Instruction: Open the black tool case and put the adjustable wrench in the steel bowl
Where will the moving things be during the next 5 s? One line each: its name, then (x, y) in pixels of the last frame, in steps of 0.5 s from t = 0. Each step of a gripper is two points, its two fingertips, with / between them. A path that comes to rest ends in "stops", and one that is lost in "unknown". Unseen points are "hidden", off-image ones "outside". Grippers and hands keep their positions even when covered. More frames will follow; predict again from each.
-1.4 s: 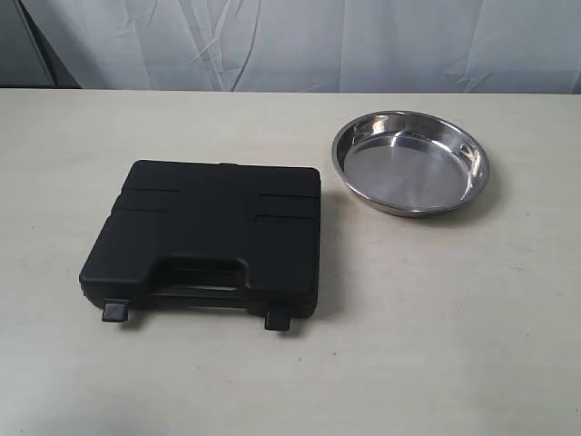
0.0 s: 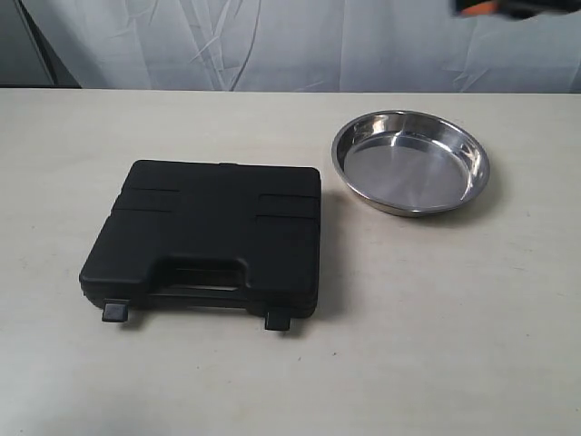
black tool case: (204, 237) (207, 239) (210, 241) (213, 243) (214, 252) (215, 261) (215, 269) (211, 274) (207, 278) stops
robot's right gripper: outside (187, 318)/(202, 278) (183, 324)/(197, 287) (193, 316)/(199, 300) (192, 297)/(196, 280) (186, 327)/(192, 311) (192, 352)/(197, 335) (172, 366)/(178, 350) (180, 353)/(185, 336) (179, 353)/(184, 337) (176, 359)/(182, 342)

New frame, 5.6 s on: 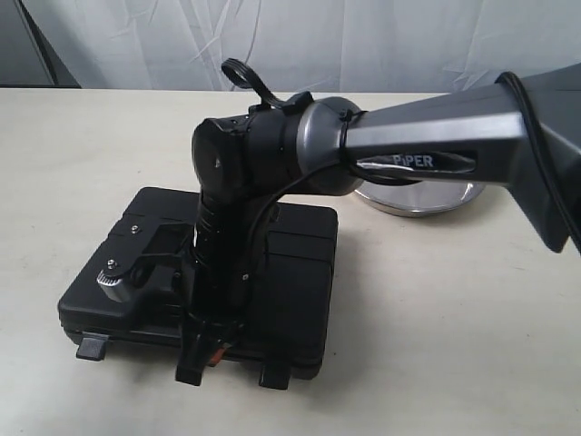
black tool case: (202, 282) (201, 282) (202, 289) (202, 289) (196, 290) (189, 292) (191, 272) (199, 239) (205, 208) (210, 221) (213, 234)
robot's right gripper: (175, 361)/(180, 345) (170, 363)/(176, 346) (163, 357)/(165, 352) (156, 366)/(171, 330) (165, 373)/(171, 356) (150, 354)/(156, 336) (152, 351)/(157, 333) (175, 148)/(176, 134) (178, 57)/(179, 47) (210, 19)/(210, 19) (108, 267)/(108, 267)

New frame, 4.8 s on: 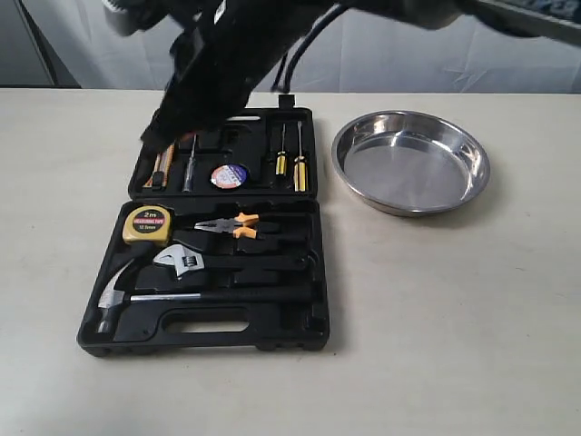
adjustable wrench with black handle: (229, 262) (229, 262) (229, 262) (229, 262) (229, 260) (229, 257) (229, 256) (229, 256) (231, 257) (230, 250) (246, 219)
robot's right gripper: (150, 111)/(150, 111) (242, 269)/(242, 269) (188, 188)/(188, 188) (223, 256)/(223, 256) (175, 279)/(184, 249) (196, 279)/(201, 245) (186, 251)/(190, 232) (185, 262)/(193, 223) (195, 275)/(202, 242) (195, 267)/(198, 248) (185, 241)/(189, 222)

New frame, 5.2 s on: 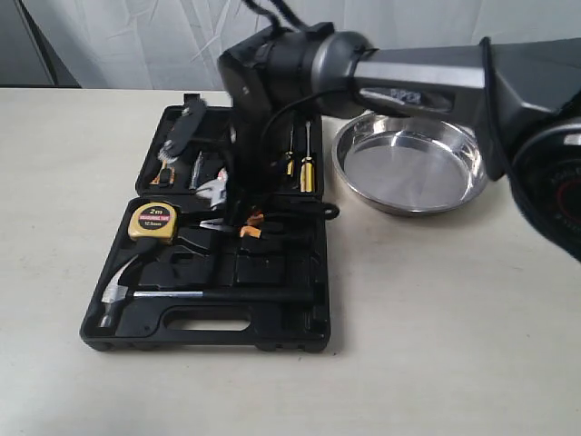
adjustable wrench with black handle: (265, 202) (421, 145) (408, 170) stops
robot's right gripper: (220, 205)/(228, 188) (377, 127)/(390, 121) (363, 151)/(386, 143) (388, 106)/(388, 106) (481, 96)/(481, 96) (522, 232)/(522, 232) (577, 233)/(577, 233) outside outside stops

